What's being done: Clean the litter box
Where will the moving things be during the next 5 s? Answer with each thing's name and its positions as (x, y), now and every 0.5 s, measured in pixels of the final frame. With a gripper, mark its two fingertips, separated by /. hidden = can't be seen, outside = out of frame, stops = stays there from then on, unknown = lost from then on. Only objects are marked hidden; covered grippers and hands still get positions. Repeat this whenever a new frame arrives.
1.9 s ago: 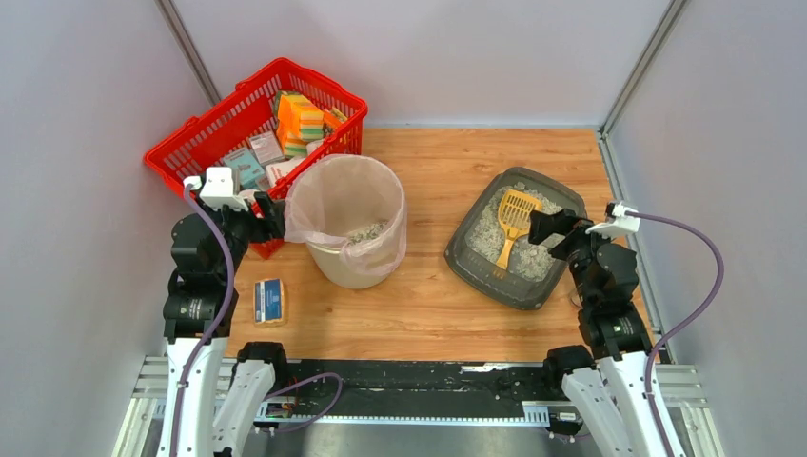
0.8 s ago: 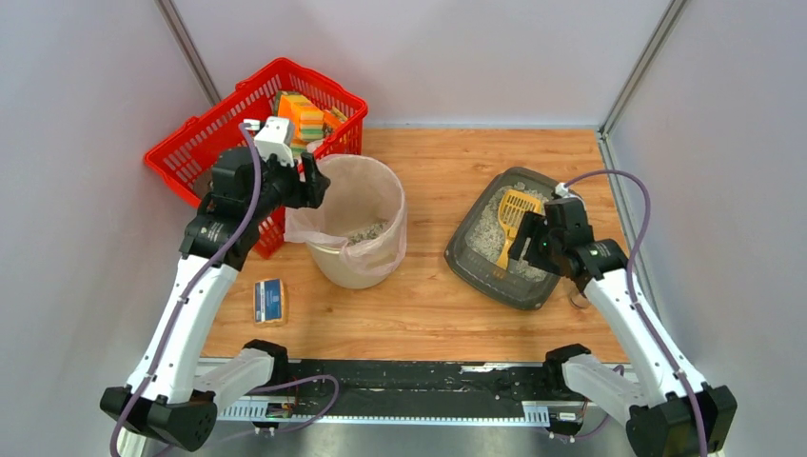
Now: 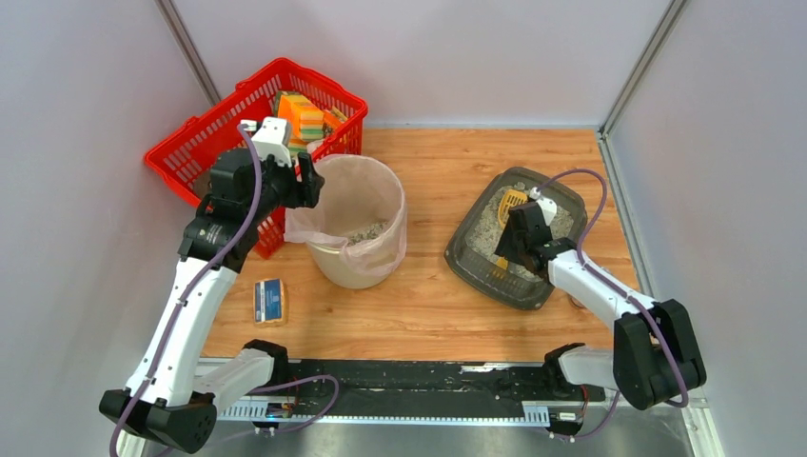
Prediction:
yellow litter scoop: (514, 221) (514, 221) (514, 221) (519, 218) (517, 230) (516, 243) (516, 248) (517, 250) (521, 240) (517, 246) (511, 256)
robot's left gripper: (294, 174)/(322, 178) (292, 174)/(320, 178) (293, 175)/(319, 178) (293, 175)/(319, 179) (298, 175)/(324, 180) (306, 177)/(332, 183) (308, 177)/(333, 183) (309, 178)/(334, 184) (310, 178)/(335, 184) (308, 178)/(334, 183) (290, 179)/(322, 184)
robot's right gripper: (500, 247)/(514, 252) (501, 249)/(514, 253) (498, 248)/(508, 251) (510, 241)/(516, 242) (518, 249)/(525, 249) (512, 270)/(519, 270) (508, 270)/(530, 272) (513, 269)/(529, 272) (519, 267)/(525, 268) (516, 263)/(522, 264) (507, 269)/(513, 269)

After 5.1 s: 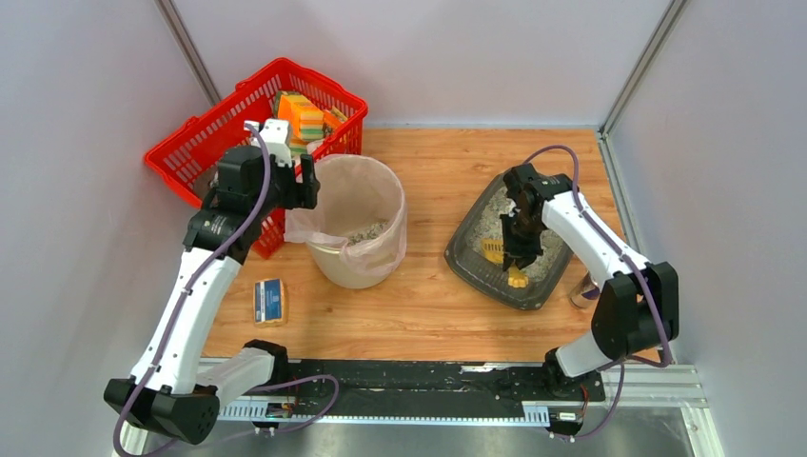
yellow litter scoop: (509, 258) (507, 243) (507, 232) (512, 229) (519, 232) (522, 236) stops
robot's left gripper: (285, 179)/(318, 183) (287, 185)/(319, 188) (288, 190)/(320, 194) (292, 193)/(322, 197) (292, 194)/(323, 197) (294, 194)/(324, 198) (295, 194)/(324, 198) (294, 194)/(324, 198) (294, 194)/(324, 198) (288, 199)/(317, 202) (307, 199)/(307, 199)
robot's right gripper: (507, 268)/(513, 268) (505, 256)/(510, 257) (505, 248)/(510, 248) (511, 247)/(516, 248) (520, 257)/(525, 258) (513, 261)/(519, 262) (514, 263)/(520, 264) stops

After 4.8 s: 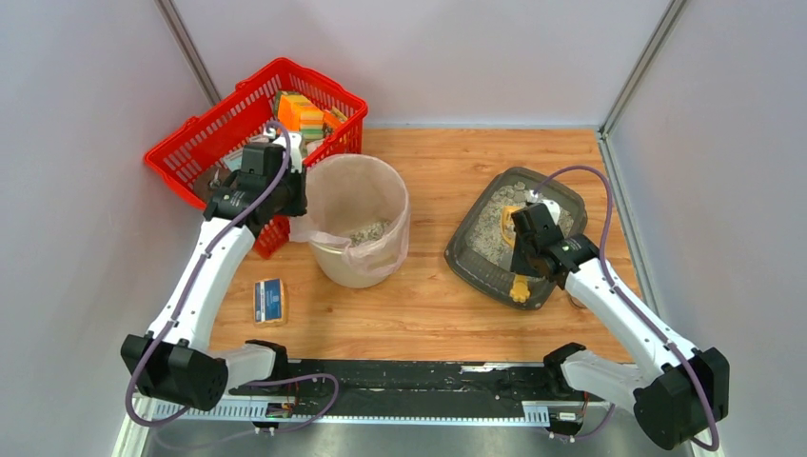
yellow litter scoop: (521, 241) (518, 242) (522, 247) (528, 244) (510, 212) (448, 198) (440, 197) (438, 198) (436, 199) (439, 208) (443, 215)
white bin with plastic liner: (354, 220) (372, 226) (389, 230) (397, 232) stops
robot's left gripper: (300, 202)/(307, 202) (327, 198)/(327, 198) (352, 199)/(364, 201) (328, 183)/(356, 188) (304, 173)/(334, 180) (290, 174)/(322, 180) (297, 176)/(327, 182) (304, 178)/(334, 185) (310, 180)/(339, 187) stops
robot's right gripper: (516, 265)/(522, 266) (513, 265)/(518, 266) (509, 271)/(515, 272) (524, 268)/(530, 269) (516, 239)/(523, 238) (464, 222)/(470, 218) (473, 226)/(478, 221) (479, 214)/(484, 208) (467, 217)/(469, 211) (473, 214)/(473, 209) (476, 223)/(475, 219)

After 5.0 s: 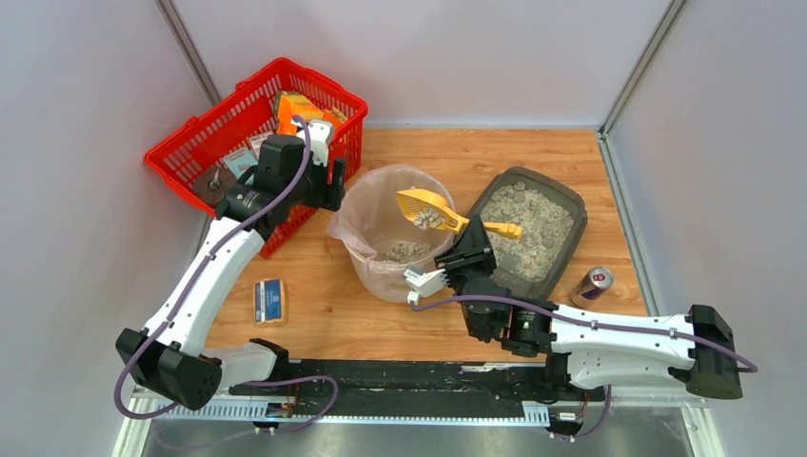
yellow litter scoop: (444, 215) (445, 215) (443, 211) (444, 222) (449, 208) (460, 196) (506, 190) (522, 229) (517, 253) (511, 248) (508, 230)
robot's left gripper: (315, 184)/(343, 191) (315, 186)/(343, 193) (318, 187)/(345, 194) (336, 195)/(350, 198) (342, 196)/(351, 198) (323, 188)/(350, 195) (313, 180)/(342, 186) (313, 180)/(342, 186) (317, 181)/(346, 188) stops
robot's right gripper: (476, 222)/(475, 219) (478, 220)/(477, 217) (475, 220)/(475, 217) (477, 229)/(476, 226) (480, 221)/(480, 217) (486, 226)/(491, 221) (519, 221)/(526, 218) (520, 256)/(525, 256) (517, 269)/(523, 271) (509, 262)/(515, 263) (503, 246)/(508, 248)

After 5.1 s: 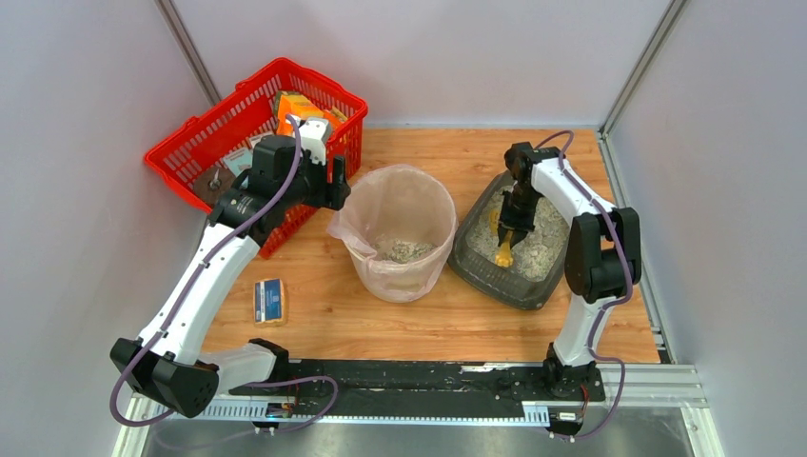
yellow litter scoop: (508, 227) (511, 225) (518, 225) (524, 226) (523, 235) (521, 245) (519, 253) (519, 254) (518, 255) (523, 256) (530, 256)
robot's left gripper: (321, 182)/(348, 189) (322, 183)/(349, 189) (323, 183)/(349, 189) (322, 182)/(349, 188) (327, 154)/(354, 159) (325, 164)/(352, 170) stops
robot's right gripper: (503, 244)/(508, 246) (507, 244)/(513, 245) (515, 243)/(520, 244) (518, 247)/(524, 248) (518, 253)/(524, 255) (514, 276)/(520, 277) (510, 280)/(516, 282) (504, 280)/(509, 281) (518, 278)/(524, 280) stops

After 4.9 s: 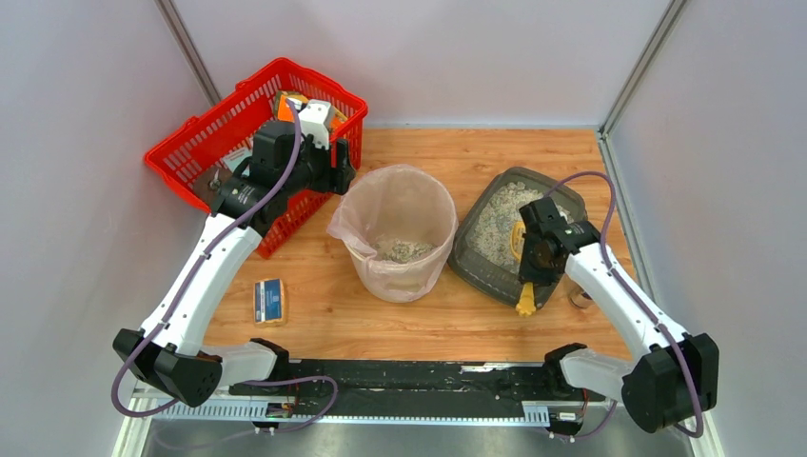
yellow litter scoop: (532, 256) (524, 256) (524, 249) (531, 218) (501, 178) (440, 187) (443, 185) (442, 190) (440, 197) (430, 219) (430, 218)
robot's left gripper: (327, 165)/(354, 172) (328, 165)/(354, 172) (328, 166)/(355, 173) (329, 166)/(356, 173) (332, 169)/(360, 177) (325, 169)/(355, 177) (326, 171)/(356, 179) (336, 181)/(362, 188) (344, 186)/(361, 191) (349, 189)/(360, 192) (352, 189)/(357, 191)
robot's right gripper: (522, 281)/(528, 283) (517, 283)/(523, 283) (520, 280)/(526, 280) (530, 251)/(537, 252) (502, 211)/(509, 211) (451, 217)/(457, 215) (457, 221)/(463, 217) (468, 224)/(472, 220) (472, 221)/(475, 217) (459, 239)/(460, 234) (455, 243)/(455, 239)

